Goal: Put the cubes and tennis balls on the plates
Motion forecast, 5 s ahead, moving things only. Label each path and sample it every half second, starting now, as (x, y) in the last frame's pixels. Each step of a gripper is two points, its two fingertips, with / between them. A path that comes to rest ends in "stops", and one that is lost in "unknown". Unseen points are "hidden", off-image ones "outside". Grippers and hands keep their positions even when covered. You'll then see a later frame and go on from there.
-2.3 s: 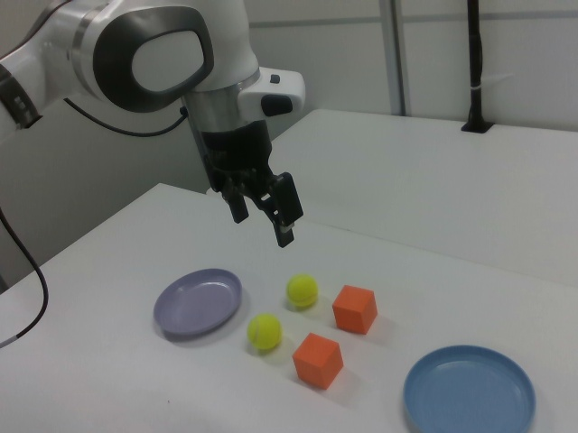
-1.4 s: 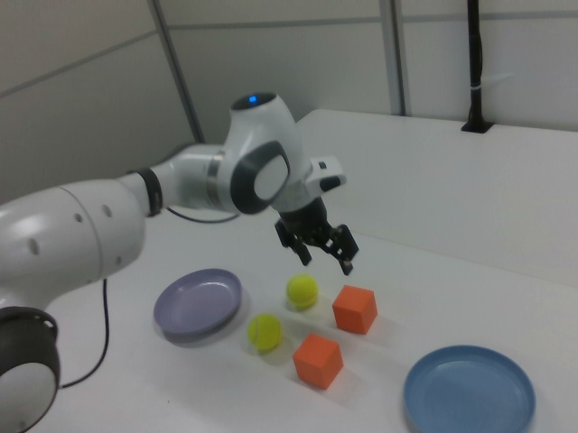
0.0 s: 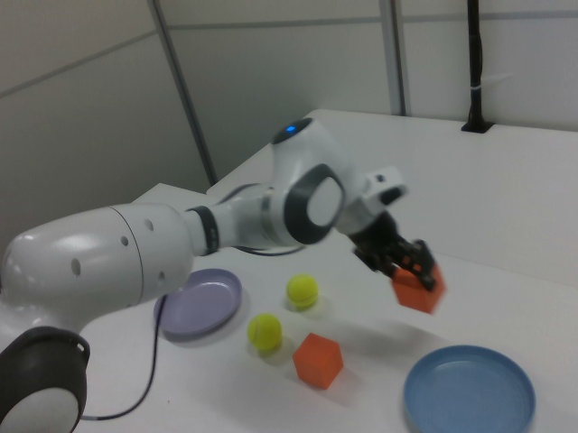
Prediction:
orange cube: (418, 288) (437, 336) (450, 364) (453, 364) (451, 364) (450, 365) (449, 366) (448, 368) (452, 367) (456, 365) (458, 364)
orange cube: (318, 361) (318, 361) (318, 361) (323, 357) (336, 348) (349, 340) (392, 350) (476, 386) (488, 391) stops
gripper: (430, 286)/(403, 283) (500, 353)/(461, 345) (438, 324)/(391, 319) (334, 319)/(292, 320) (336, 358)/(296, 361) (346, 360)/(316, 362) (412, 347)/(380, 343) (502, 394)/(466, 385) (487, 359)/(439, 345) (339, 260)/(302, 256) (315, 271)/(280, 273)

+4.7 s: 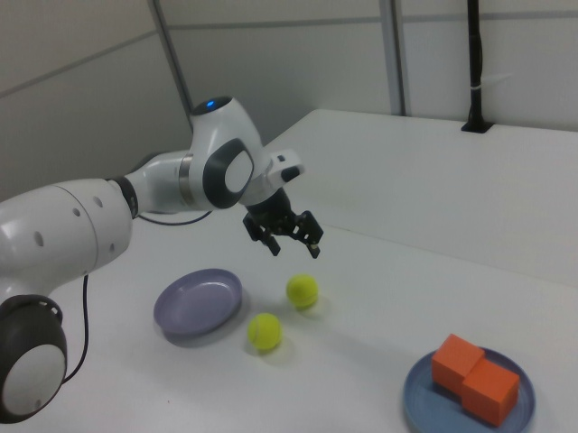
yellow tennis ball: (303, 290) (308, 291) (298, 279) (265, 272) (208, 293) (194, 295) (183, 295) stops
yellow tennis ball: (265, 331) (265, 331) (265, 331) (265, 331) (265, 331) (265, 331) (265, 331) (250, 306) (233, 280) (220, 290) (206, 302)
gripper: (317, 255)/(281, 252) (320, 282)/(285, 286) (322, 293)/(298, 296) (266, 267)/(242, 270) (213, 282)/(184, 285) (246, 275)/(214, 278) (270, 312)/(237, 316) (293, 337)/(265, 340) (256, 281)/(233, 284) (229, 276)/(199, 280) (263, 235)/(227, 234)

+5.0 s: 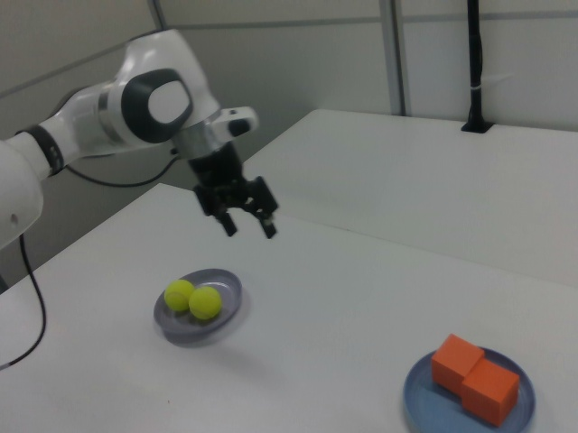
gripper: (269, 235)/(233, 233) (332, 254)/(291, 241) (350, 252)/(307, 235) (369, 289)/(326, 260) (374, 290)/(331, 256) (360, 280)/(324, 243) (351, 282)/(316, 243) (347, 279)/(312, 240) (346, 277)/(311, 238) stops

